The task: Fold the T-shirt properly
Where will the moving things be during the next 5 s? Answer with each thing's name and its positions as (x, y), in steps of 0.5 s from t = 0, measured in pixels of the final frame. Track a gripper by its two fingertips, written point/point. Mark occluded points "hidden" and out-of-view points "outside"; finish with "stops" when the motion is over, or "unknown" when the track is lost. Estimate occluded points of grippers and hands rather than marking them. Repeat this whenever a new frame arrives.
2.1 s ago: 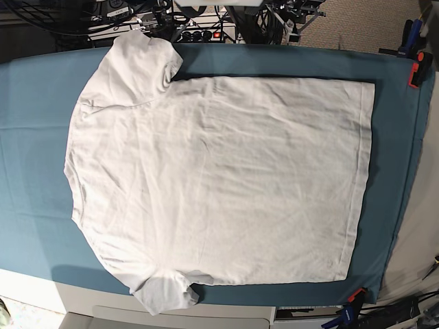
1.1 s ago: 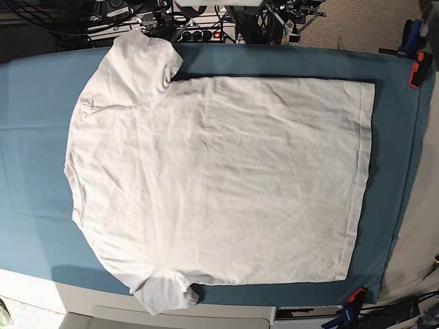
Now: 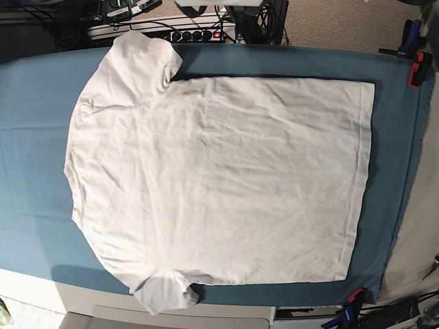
robot's left gripper: outside (363, 29)/(361, 28) (341, 36)/(340, 35) (332, 37)/(331, 35) (333, 36)/(331, 35) (336, 39)/(329, 32) (336, 47)/(328, 39) (336, 49)/(328, 42) (336, 49)/(328, 41) (365, 84)/(353, 77) (376, 96)/(366, 93)
robot's right gripper: outside (108, 19)/(107, 19) (116, 59)/(116, 59) (119, 68)/(118, 68) (60, 47)/(60, 47) (60, 63)/(56, 57) (96, 77)/(91, 70) (100, 76)/(97, 69) (110, 74)/(108, 69) (112, 68)/(112, 68) (112, 68)/(112, 67)

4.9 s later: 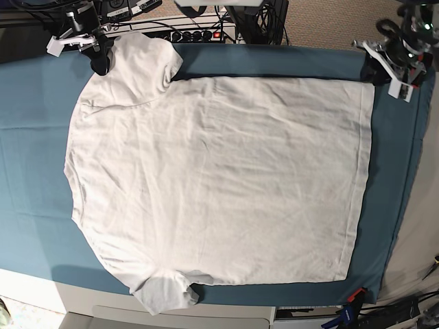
robot's left gripper: (375, 88)/(364, 84) (425, 145)/(414, 142) outside (393, 95)/(388, 96) (379, 94)/(373, 94) (384, 97)/(378, 97) (374, 92)/(367, 93) (356, 88)/(350, 88) (373, 97)/(366, 98) (371, 97)/(370, 97) (367, 83)/(365, 83)
robot's right gripper: (112, 68)/(112, 68) (112, 68)/(112, 67) (112, 68)/(112, 67) (112, 68)/(112, 67) (112, 68)/(112, 67) (112, 68)/(112, 67) (112, 68)/(112, 67) (112, 68)/(112, 67) (113, 66)/(113, 66) (114, 65)/(114, 65) (112, 56)/(112, 55)

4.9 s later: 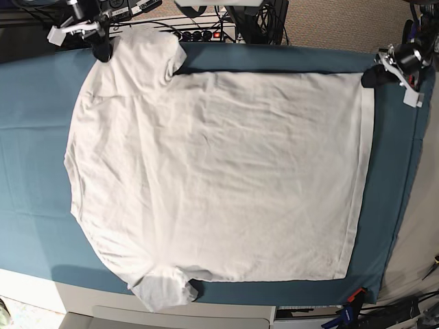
white T-shirt: (211, 171) (213, 159) (212, 143) (209, 130) (210, 124) (209, 125) (207, 143) (207, 158) (207, 165) stops
robot's left gripper: (369, 87)/(368, 87) (377, 73)/(375, 73) (373, 51)/(371, 51) (375, 35)/(374, 34) (383, 34)/(382, 34) (382, 49)/(381, 49) (387, 87)/(386, 87) (396, 118)/(395, 118) (388, 124)/(386, 124) (365, 144)/(363, 143) (371, 159)/(369, 158)
robot's right gripper: (114, 57)/(113, 57) (103, 46)/(103, 46) (92, 23)/(91, 23) (92, 5)/(92, 5) outside (92, 15)/(91, 15) (87, 74)/(87, 74) (110, 128)/(110, 128) (101, 147)/(100, 147) (117, 152)/(116, 152) (121, 163)/(120, 163)

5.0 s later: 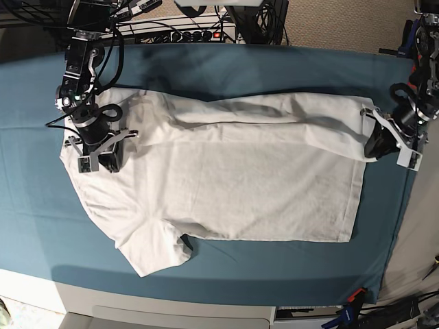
robot's left gripper: (371, 159)/(369, 158) (351, 155)/(350, 154) (364, 167)/(362, 166) (368, 175)/(366, 174) (371, 175)/(369, 174) (387, 178)/(374, 174) outside outside outside outside outside
robot's right gripper: (121, 163)/(120, 163) (114, 171)/(113, 171) (103, 170)/(103, 170) (103, 170)/(102, 170) (99, 169)/(98, 169) (96, 166)/(81, 164) (27, 144)/(17, 137) (64, 94)/(57, 89) (81, 94)/(76, 91) (80, 102)/(73, 98) (109, 103)/(108, 103)

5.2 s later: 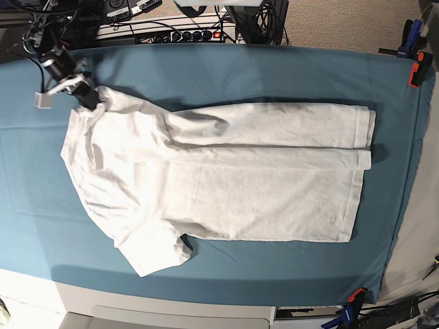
robot's left gripper: outside outside/(433, 137) (398, 122)/(388, 122) (388, 117)/(379, 117) (373, 131)/(362, 129) (382, 124)/(372, 125) (368, 123)/(360, 123) (358, 129)/(350, 129) (357, 130)/(349, 129) (357, 140)/(349, 139) (358, 134)/(349, 133)
robot's right gripper: (101, 102)/(99, 102) (76, 102)/(75, 102) stops

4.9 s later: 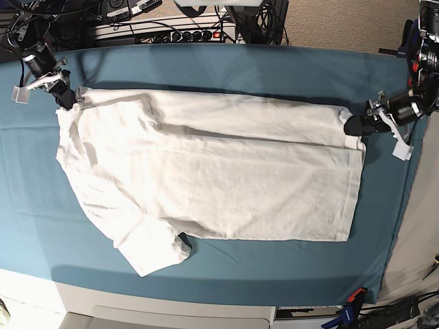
white T-shirt: (202, 167) (202, 167) (202, 167) (203, 164) (207, 154) (211, 144) (212, 139) (212, 136) stops
robot's left gripper: (357, 137)/(349, 136) (357, 129)/(350, 128) (358, 127)/(357, 127) (365, 127)/(364, 127) (374, 109)/(373, 109) (382, 99)/(381, 99) (375, 84)/(375, 84) (372, 78)/(371, 78) (372, 78)/(371, 78) (375, 78)/(371, 79) (376, 78)/(371, 78)
robot's right gripper: (76, 102)/(75, 101) (76, 102)/(75, 101) (74, 102)/(73, 102) (73, 97)/(72, 97) (73, 89)/(72, 88) (75, 74)/(74, 74) (75, 70)/(74, 69) (75, 70)/(74, 69) (75, 67)/(74, 66) (77, 67)/(71, 65) (75, 68)/(66, 65)

